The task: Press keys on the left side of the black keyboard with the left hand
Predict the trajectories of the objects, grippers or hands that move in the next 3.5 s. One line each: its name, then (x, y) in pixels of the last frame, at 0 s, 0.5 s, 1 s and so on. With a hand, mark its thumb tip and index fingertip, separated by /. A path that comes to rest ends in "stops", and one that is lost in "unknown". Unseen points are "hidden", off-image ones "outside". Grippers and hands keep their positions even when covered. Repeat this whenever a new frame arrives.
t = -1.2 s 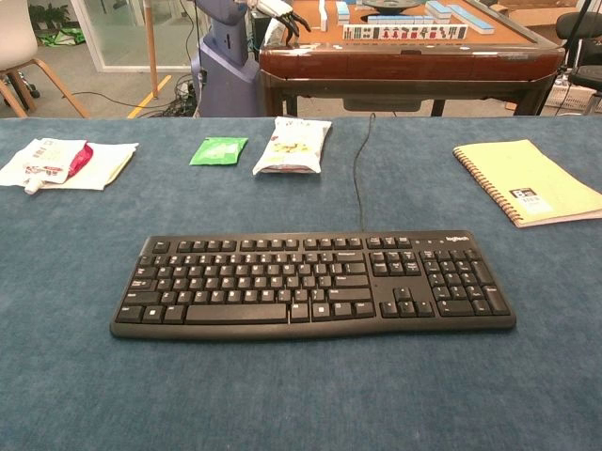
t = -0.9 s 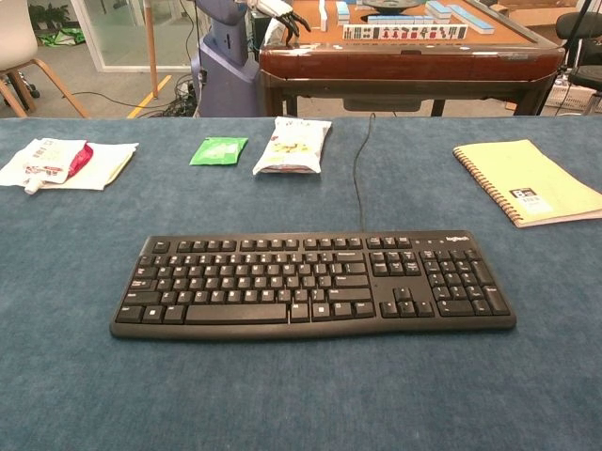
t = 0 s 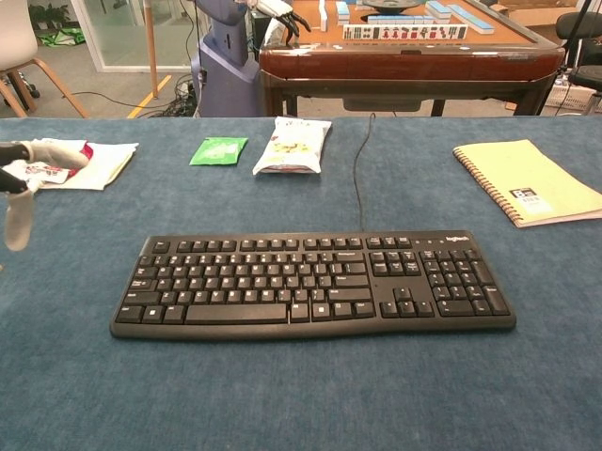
left robot hand: (1, 268)/(86, 162) (68, 299)/(157, 229) (115, 315)/(197, 259) (132, 313)/(202, 270) (124, 318)/(192, 281) (118, 319)/(184, 285) (113, 312)/(178, 278) (84, 286)/(153, 239)

